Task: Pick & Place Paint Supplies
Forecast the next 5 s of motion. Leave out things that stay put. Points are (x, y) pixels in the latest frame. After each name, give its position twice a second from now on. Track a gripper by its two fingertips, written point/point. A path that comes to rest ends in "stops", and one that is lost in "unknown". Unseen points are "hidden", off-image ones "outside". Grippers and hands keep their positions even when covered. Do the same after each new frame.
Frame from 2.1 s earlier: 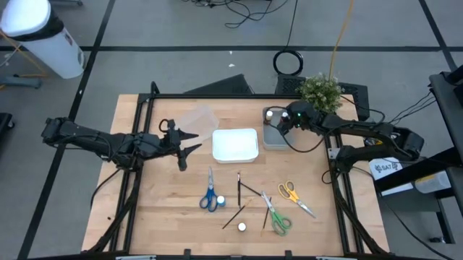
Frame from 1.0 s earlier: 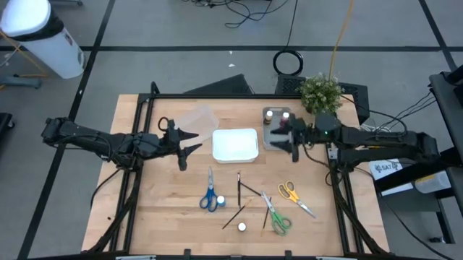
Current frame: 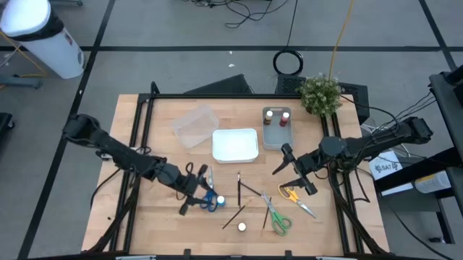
blue paint bottle: (221, 201) (221, 201) (221, 201) (221, 201) (226, 201) (229, 201) (229, 201) (229, 201) (229, 201) (232, 197) (240, 190)
robot's left gripper: (219, 196)/(215, 205) (229, 181)/(230, 194) (213, 189)/(214, 204) (211, 187)/(212, 201) (221, 189)/(222, 203) (223, 191)/(223, 205) (229, 197)/(228, 212) (235, 197)/(233, 211) (233, 197)/(231, 209) (235, 196)/(235, 201) (247, 182)/(247, 189)
robot's right gripper: (279, 186)/(272, 175) (279, 187)/(272, 175) (279, 187)/(272, 175) (279, 187)/(272, 175) (279, 187)/(272, 175) (279, 187)/(272, 175) (279, 187)/(272, 175) (279, 187)/(272, 175) (279, 187)/(272, 175) (274, 179)/(269, 167) (255, 179)/(253, 167)

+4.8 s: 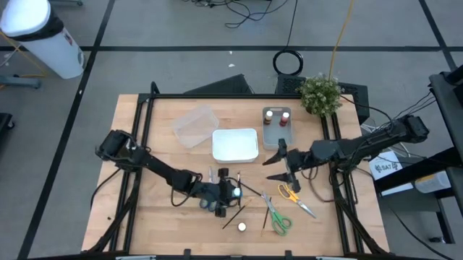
blue paint bottle: (237, 194) (245, 184) (245, 182) (246, 179) (258, 159) (282, 131) (273, 135) (271, 137) stops
robot's left gripper: (242, 189)/(241, 196) (246, 179)/(246, 186) (247, 178)/(247, 185) (246, 175)/(247, 183) (242, 169)/(243, 182) (242, 168)/(242, 180) (242, 166)/(243, 177) (241, 166)/(242, 177) (241, 166)/(242, 177) (241, 166)/(242, 177) (232, 168)/(232, 180)
robot's right gripper: (265, 177)/(262, 165) (246, 185)/(244, 174) (244, 183)/(243, 174) (246, 177)/(245, 172) (261, 159)/(261, 154) (282, 131)/(285, 127) (272, 133)/(275, 129) (269, 134)/(272, 131) (268, 136)/(270, 133) (266, 136)/(271, 128) (263, 154)/(265, 144)

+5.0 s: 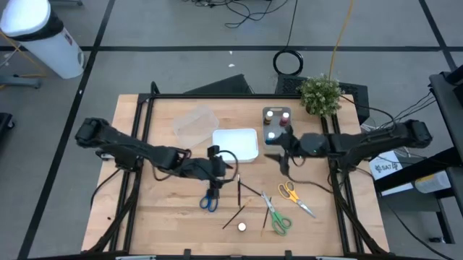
robot's left gripper: (232, 168)/(232, 180) (211, 162)/(212, 174) (209, 163)/(210, 174) stops
robot's right gripper: (263, 154)/(265, 144) (260, 203)/(256, 190) (243, 226)/(237, 212) (248, 229)/(242, 214) (258, 231)/(254, 215) (253, 239)/(249, 223) (244, 237)/(240, 222) (243, 234)/(239, 220) stops

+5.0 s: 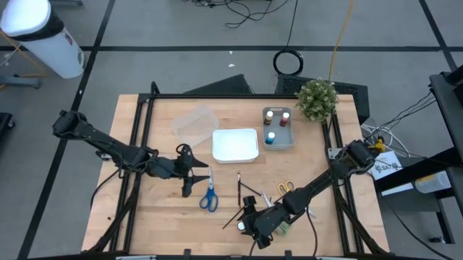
dark brown paint bottle: (241, 226) (242, 227) (242, 227) (247, 218) (265, 177) (285, 138) stops
robot's right gripper: (241, 232)/(237, 221) (242, 235)/(238, 223) (242, 232)/(239, 224) (246, 227)/(244, 221) (265, 176)/(266, 170) (289, 132)/(293, 129) (284, 134)/(287, 131) (285, 137)/(289, 133) (285, 136)/(289, 132) (282, 134)/(287, 129) (274, 148)/(276, 141)

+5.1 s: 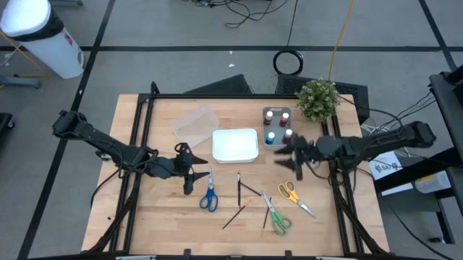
robot's right gripper: (273, 161)/(273, 153) (272, 210)/(271, 201) (271, 215)/(272, 206) (272, 214)/(274, 205) (273, 214)/(274, 205) (276, 212)/(277, 204) (273, 213)/(275, 205) (276, 208)/(277, 203) (277, 204)/(277, 202) (270, 205)/(270, 203) (263, 211)/(263, 209)

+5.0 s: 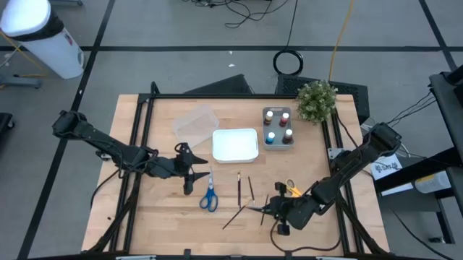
green scissors: (270, 213) (255, 196) (241, 166) (237, 149) stops
robot's left gripper: (209, 162)/(210, 173) (210, 160)/(211, 171) (197, 146)/(197, 158) (195, 143)/(195, 154) (194, 140)/(195, 152) (193, 141)/(195, 152) (193, 141)/(194, 152) (195, 142)/(196, 152) (196, 147)/(198, 157) (205, 150)/(206, 160) (205, 150)/(206, 160)
robot's right gripper: (263, 211)/(263, 209) (247, 195)/(247, 193) (236, 164)/(236, 163) (230, 141)/(230, 140) (231, 145)/(231, 144) (232, 149)/(233, 143) (234, 164)/(233, 157) (268, 237)/(259, 227) (270, 208)/(272, 194) (286, 188)/(291, 179) (289, 187)/(290, 183)

